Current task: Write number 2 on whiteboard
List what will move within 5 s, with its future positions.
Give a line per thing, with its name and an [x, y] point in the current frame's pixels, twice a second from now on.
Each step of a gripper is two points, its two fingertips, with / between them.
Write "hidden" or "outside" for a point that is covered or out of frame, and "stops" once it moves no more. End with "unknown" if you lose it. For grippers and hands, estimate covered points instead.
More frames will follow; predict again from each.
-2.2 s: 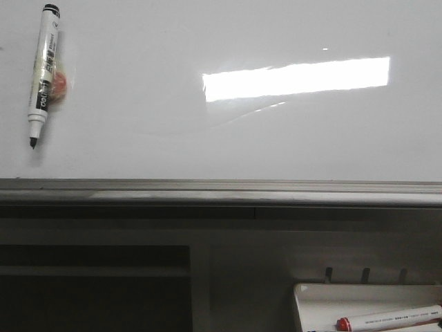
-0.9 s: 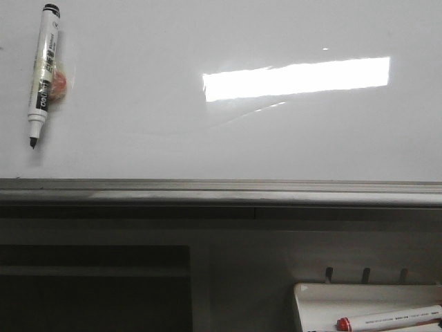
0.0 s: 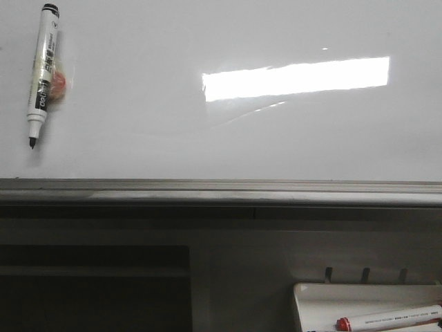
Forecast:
black whiteboard marker with taped red magnet: [44, 75] [44, 75] [44, 75] [44, 75] [68, 72] [83, 59] [101, 86] [109, 85] [111, 83] [114, 73] [119, 57]
left gripper: outside outside [61, 71]/[3, 69] [76, 100]/[24, 102] [82, 114]/[50, 108] [66, 116]/[44, 94] [63, 139]/[48, 105] [72, 139]/[59, 98] [75, 137]/[61, 95] outside outside
right gripper: outside outside outside outside outside [434, 82]/[439, 69] [241, 84]/[248, 61] [130, 79]/[142, 66] [123, 78]/[133, 69] [128, 70]/[137, 62] [129, 55]/[141, 50]

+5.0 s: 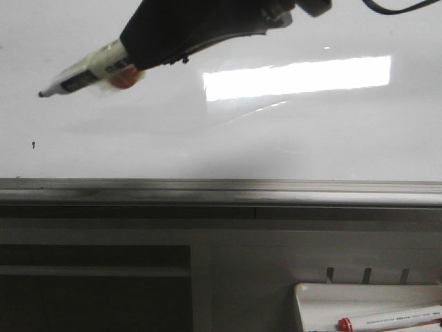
black whiteboard marker with taped red magnet: [119, 57] [143, 43] [163, 33] [172, 32] [193, 11] [193, 16] [230, 33] [178, 71] [264, 79] [236, 57] [134, 38]
right gripper: [129, 55]/[141, 50] [153, 37]/[167, 35] [172, 25]/[189, 25] [183, 23]/[199, 23] [205, 2]/[221, 1] [201, 10]/[218, 7] [239, 25]/[257, 22] [185, 64]/[204, 59] [276, 71]/[293, 67] [249, 51]/[265, 46] [146, 29]/[165, 27]

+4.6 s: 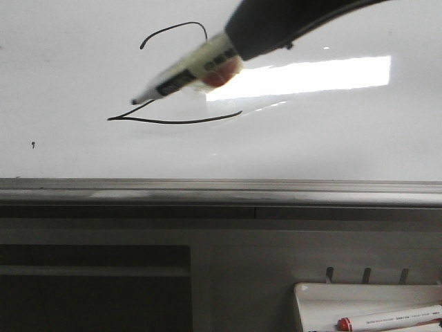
black whiteboard marker with taped red magnet: [222, 51] [112, 35] [101, 44] [115, 59] [124, 68] [126, 65] [117, 56] [54, 63] [30, 70] [41, 75] [45, 76]
left gripper: outside outside [43, 121]/[30, 47] [74, 126]/[63, 76] [93, 128]/[83, 93] [93, 127]/[83, 92] [86, 123]/[74, 92] [48, 113]/[31, 95] [39, 105]/[19, 59] [51, 109]/[36, 46] [58, 104]/[40, 43]
right gripper: [235, 46]/[251, 41] [124, 25]/[143, 23] [106, 29]/[133, 30] [121, 47]/[146, 44] [131, 58]/[155, 53] [131, 57]/[156, 53] outside outside outside outside outside

